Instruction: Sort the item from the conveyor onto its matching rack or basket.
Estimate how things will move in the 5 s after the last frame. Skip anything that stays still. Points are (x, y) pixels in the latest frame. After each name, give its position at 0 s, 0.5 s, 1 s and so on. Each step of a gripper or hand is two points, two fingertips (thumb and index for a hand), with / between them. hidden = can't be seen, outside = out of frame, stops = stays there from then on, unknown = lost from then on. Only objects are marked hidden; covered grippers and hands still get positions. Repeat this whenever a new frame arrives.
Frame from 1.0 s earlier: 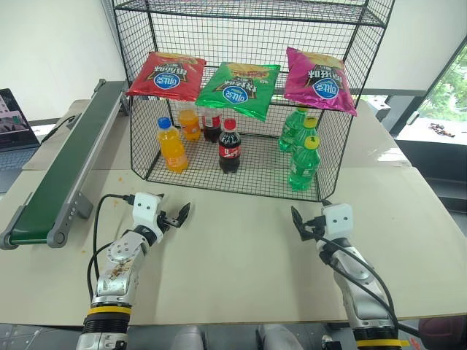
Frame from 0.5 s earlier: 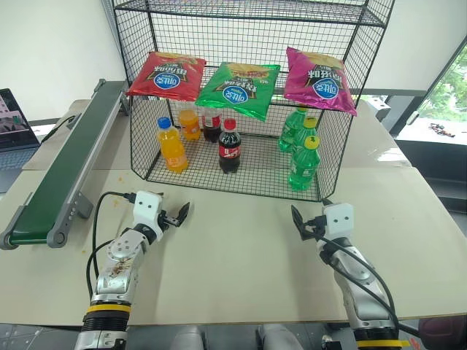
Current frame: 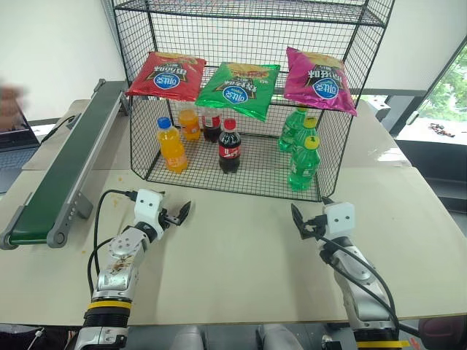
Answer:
red chip bag: (169, 76) (134, 69) (119, 81) (103, 94) (89, 108) (76, 129) (63, 150) (47, 179) (33, 212) (26, 227) (62, 139)
green chip bag: (239, 89) (247, 85) (248, 87) (248, 88) (248, 89) (248, 89) (249, 90) (250, 89) (250, 89) (250, 89) (255, 88)
left gripper: (165, 191)/(191, 201) (166, 190)/(193, 199) (159, 193)/(185, 201) (151, 196)/(177, 204) (127, 208)/(152, 213) (67, 225)/(88, 237) (6, 242)/(24, 261) (2, 227)/(20, 251) (8, 229)/(22, 246) (12, 238)/(17, 242) (67, 136)/(69, 142)
right gripper: (291, 203)/(322, 196) (291, 203)/(322, 196) (283, 198)/(313, 188) (275, 193)/(303, 180) (257, 192)/(280, 173) (225, 199)/(237, 166) (193, 206)/(193, 158) (195, 201)/(196, 153) (195, 198)/(196, 152) (194, 197)/(196, 151) (210, 171)/(224, 130)
human hand: (22, 90)/(18, 108) (100, 52)/(117, 75) (69, 80)/(80, 98) (39, 107)/(43, 122) outside outside outside outside outside outside outside

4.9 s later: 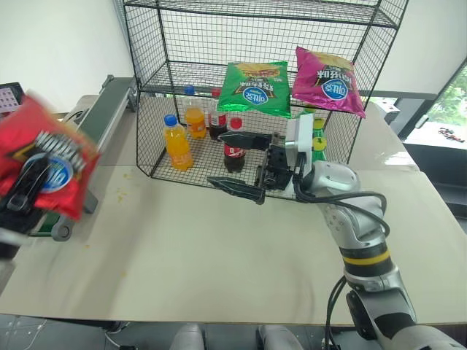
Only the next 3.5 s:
red chip bag: (41, 157) (149, 66) (190, 76) (187, 71) (185, 67) (182, 63) (185, 69) (187, 74)
left gripper: (46, 155)/(48, 160) (151, 60)/(152, 67) (188, 70)/(188, 76) (182, 56)/(181, 70) (176, 43)/(175, 65) (171, 30)/(169, 61) (163, 106)/(177, 126) (155, 183)/(185, 190)
right gripper: (207, 179)/(217, 136) (223, 141)/(249, 104) (234, 136)/(267, 101) (232, 129)/(267, 95) (231, 122)/(266, 88) (228, 117)/(264, 84) (252, 154)/(286, 133) (277, 192)/(308, 182)

